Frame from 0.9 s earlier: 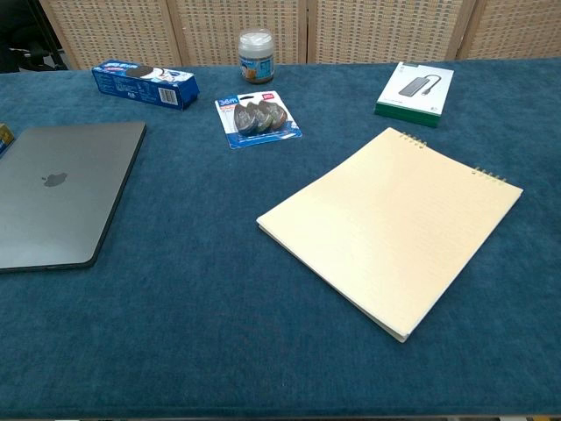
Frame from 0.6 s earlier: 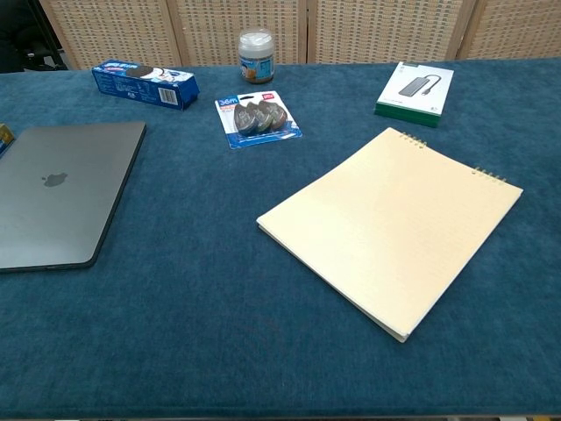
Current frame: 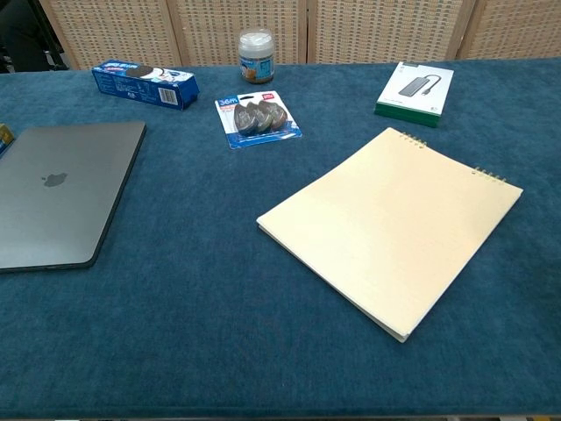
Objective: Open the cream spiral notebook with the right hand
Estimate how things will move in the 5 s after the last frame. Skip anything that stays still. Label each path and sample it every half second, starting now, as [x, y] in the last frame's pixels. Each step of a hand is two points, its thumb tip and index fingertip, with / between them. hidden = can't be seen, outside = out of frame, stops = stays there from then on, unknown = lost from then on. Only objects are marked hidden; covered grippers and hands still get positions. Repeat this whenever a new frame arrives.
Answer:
cream spiral notebook: [393, 222] [393, 222] [393, 222] [393, 222] [391, 218] [386, 205] [383, 193] [382, 190] [382, 193] [370, 211] [349, 247]
silver and black robot hand: outside [520, 318]/[459, 251] [471, 334]/[408, 278] [442, 328]/[385, 277] [408, 307]/[366, 262] [385, 267]/[354, 228] [367, 244]/[342, 210] [359, 227]/[335, 196] [353, 221]/[345, 206] [337, 239]/[333, 228] [323, 287]/[316, 279]

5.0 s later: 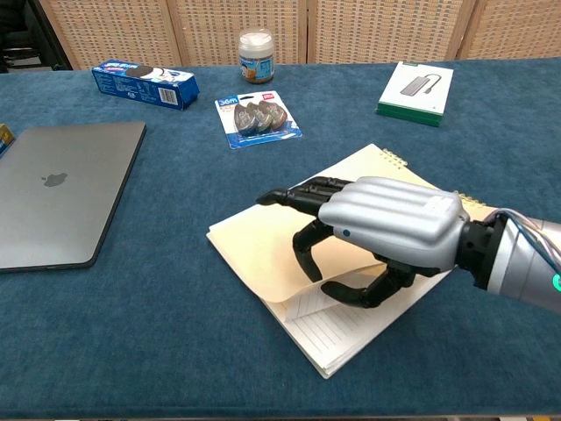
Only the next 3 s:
cream spiral notebook: [349, 247] [331, 289] [331, 274] [348, 241] [367, 223] [362, 238] [360, 242]
silver and black robot hand: [323, 287]/[316, 279] [321, 348]/[312, 341] [309, 230]/[305, 218] [387, 106]/[387, 94] [496, 52]/[499, 42] [526, 38]/[537, 29] outside

